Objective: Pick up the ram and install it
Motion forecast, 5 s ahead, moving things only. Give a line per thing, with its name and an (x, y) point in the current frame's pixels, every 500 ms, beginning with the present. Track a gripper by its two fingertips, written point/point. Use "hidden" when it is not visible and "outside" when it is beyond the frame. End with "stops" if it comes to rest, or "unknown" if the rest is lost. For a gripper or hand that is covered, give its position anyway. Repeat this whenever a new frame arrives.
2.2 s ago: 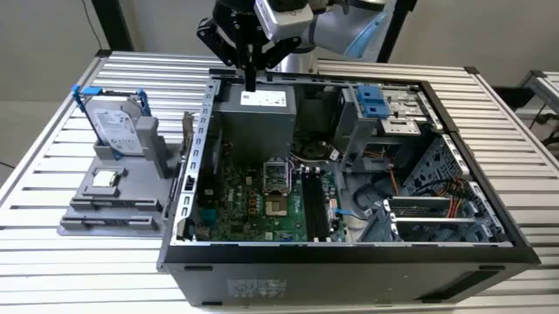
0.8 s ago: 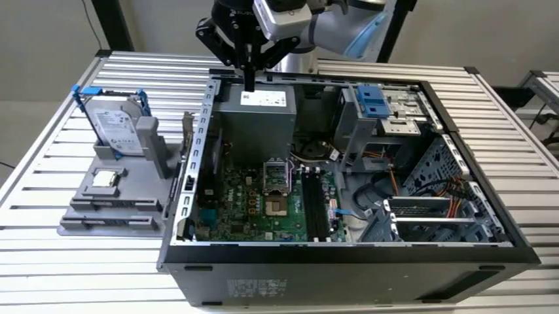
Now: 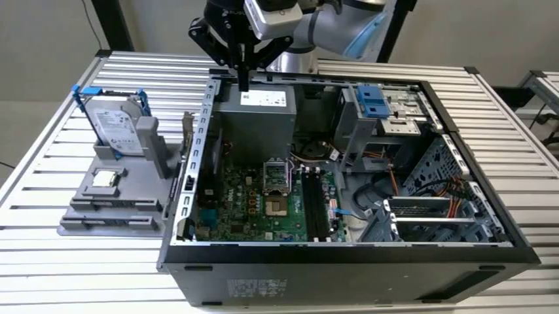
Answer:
gripper: (245, 87)/(245, 87) (244, 87)/(244, 87) (242, 87)/(242, 87) (239, 87)/(239, 87) (236, 87)/(236, 87) (232, 87)/(232, 87) (227, 87)/(227, 87) (222, 87)/(222, 87) (217, 87)/(217, 87) (213, 86)/(213, 86) (207, 86)/(207, 86)

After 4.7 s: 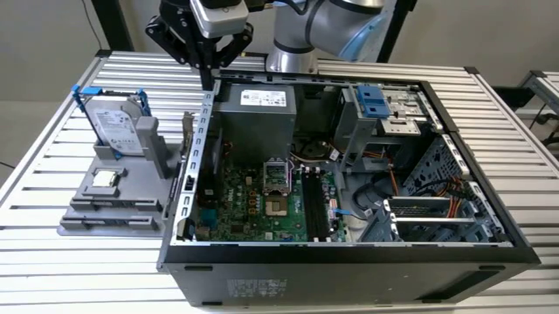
gripper: (211, 86)/(211, 86) (205, 86)/(205, 86) (199, 86)/(199, 86) (193, 86)/(193, 86) (187, 85)/(187, 85) (180, 85)/(180, 85) (171, 85)/(171, 85) (162, 85)/(162, 85) (153, 84)/(153, 84) (142, 84)/(142, 84) (126, 83)/(126, 83)

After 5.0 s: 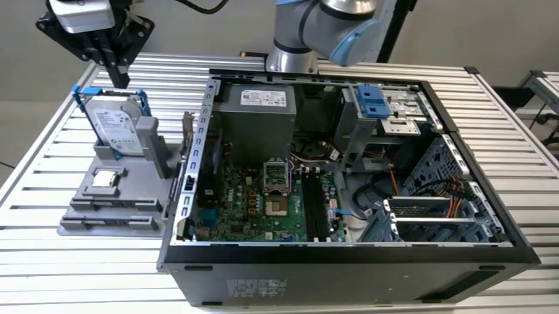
gripper: (126, 83)/(126, 83) (109, 83)/(109, 83) (96, 82)/(96, 82) (91, 82)/(91, 82) (90, 82)/(90, 82) (85, 91)/(85, 91) (78, 103)/(78, 103) (72, 116)/(72, 116) (65, 130)/(65, 130) stops

